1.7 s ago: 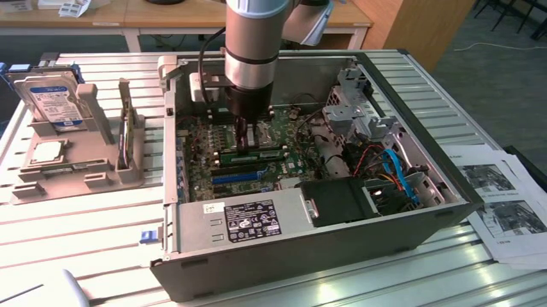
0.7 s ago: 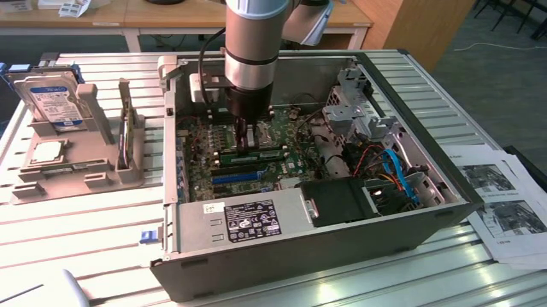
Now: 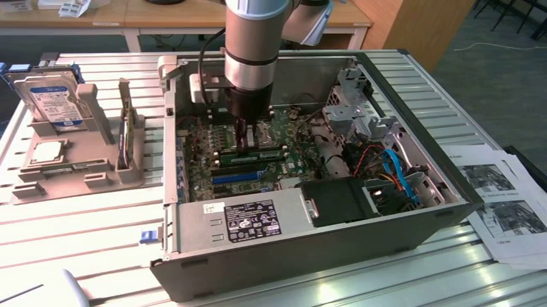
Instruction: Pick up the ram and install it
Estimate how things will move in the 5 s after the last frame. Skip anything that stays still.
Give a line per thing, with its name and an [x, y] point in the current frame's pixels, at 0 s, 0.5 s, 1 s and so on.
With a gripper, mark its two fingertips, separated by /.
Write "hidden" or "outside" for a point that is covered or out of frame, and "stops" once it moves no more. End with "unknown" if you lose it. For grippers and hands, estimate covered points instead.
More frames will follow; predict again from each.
black robot gripper: [243, 155]/[242, 153] [243, 155]/[242, 153] [243, 155]/[242, 153] [243, 156]/[242, 153] [242, 153]/[241, 151] [242, 149]/[241, 147] [241, 143]/[240, 140] [240, 136]/[240, 134] [240, 129]/[239, 127] [239, 122]/[238, 120] [240, 117]/[239, 115]

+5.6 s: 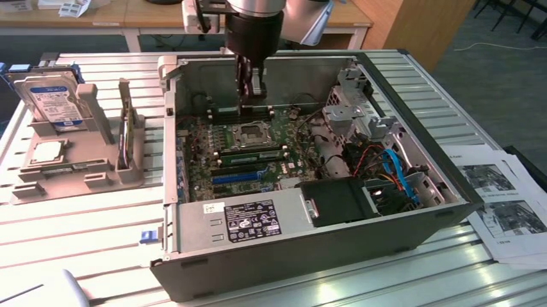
black robot gripper: [240, 117]/[239, 114] [250, 115]/[249, 113] [260, 115]/[260, 112] [267, 114]/[266, 112] stops

